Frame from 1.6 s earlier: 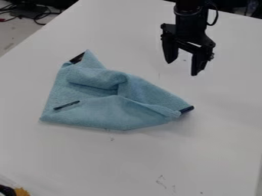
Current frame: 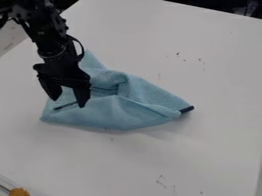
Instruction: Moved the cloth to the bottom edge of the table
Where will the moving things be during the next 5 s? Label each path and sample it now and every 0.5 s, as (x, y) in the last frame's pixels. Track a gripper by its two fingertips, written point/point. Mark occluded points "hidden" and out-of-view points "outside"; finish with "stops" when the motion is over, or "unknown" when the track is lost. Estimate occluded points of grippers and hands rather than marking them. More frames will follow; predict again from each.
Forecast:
light blue cloth: (108, 99) (108, 99) (108, 99) (108, 98) (108, 97) (107, 99) (100, 106) (95, 114) (87, 124) (79, 135) (77, 139)
black robot gripper: (54, 100)/(81, 107) (53, 107)/(78, 113) (54, 110)/(77, 115) (59, 111)/(72, 114) (63, 110)/(68, 112) (64, 113)/(68, 113) (56, 130)/(61, 127) (44, 141)/(50, 138) (38, 152)/(44, 150) (33, 166)/(39, 162) (25, 178)/(41, 167)

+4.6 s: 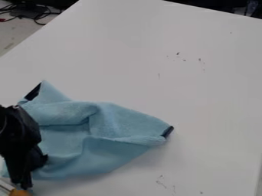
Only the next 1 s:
black robot gripper: (32, 168)/(38, 164) (26, 176)/(41, 166) (45, 187)/(57, 173)

